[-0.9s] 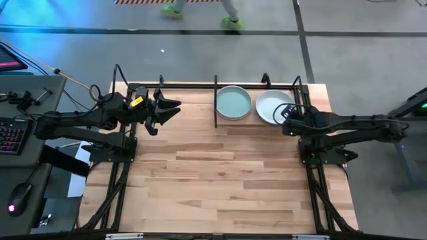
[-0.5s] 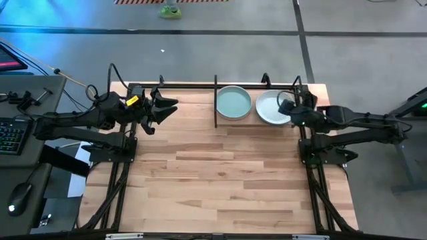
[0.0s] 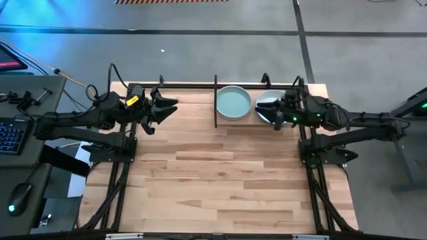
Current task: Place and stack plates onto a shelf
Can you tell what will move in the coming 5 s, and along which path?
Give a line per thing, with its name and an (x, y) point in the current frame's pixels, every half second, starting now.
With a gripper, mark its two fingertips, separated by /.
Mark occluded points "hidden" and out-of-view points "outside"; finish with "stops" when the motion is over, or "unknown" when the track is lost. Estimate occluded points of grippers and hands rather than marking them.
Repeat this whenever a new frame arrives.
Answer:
robot's left gripper: (178, 101)/(177, 107) (178, 101)/(178, 107) (178, 101)/(178, 107) (179, 106)/(178, 109) (182, 116)/(182, 116) (170, 116)/(170, 116) (166, 118)/(166, 118) (167, 123)/(167, 123) (166, 129)/(166, 129) (169, 138)/(169, 138) (169, 139)/(169, 139)
robot's right gripper: (256, 108)/(257, 105) (254, 111)/(254, 106) (254, 115)/(254, 109) (253, 116)/(253, 112) (253, 116)/(253, 116) (253, 117)/(253, 117) (253, 117)/(253, 117) (252, 119)/(252, 119) (253, 119)/(253, 119) (253, 121)/(253, 121) (255, 126)/(255, 126)

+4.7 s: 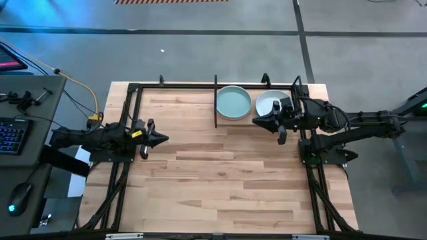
robot's right gripper: (253, 121)/(253, 121) (257, 131)/(257, 131) (265, 135)/(265, 135) (276, 135)/(276, 135) (283, 137)/(283, 137) (283, 139)/(283, 139) (283, 140)/(283, 140) (271, 143)/(271, 143) stops

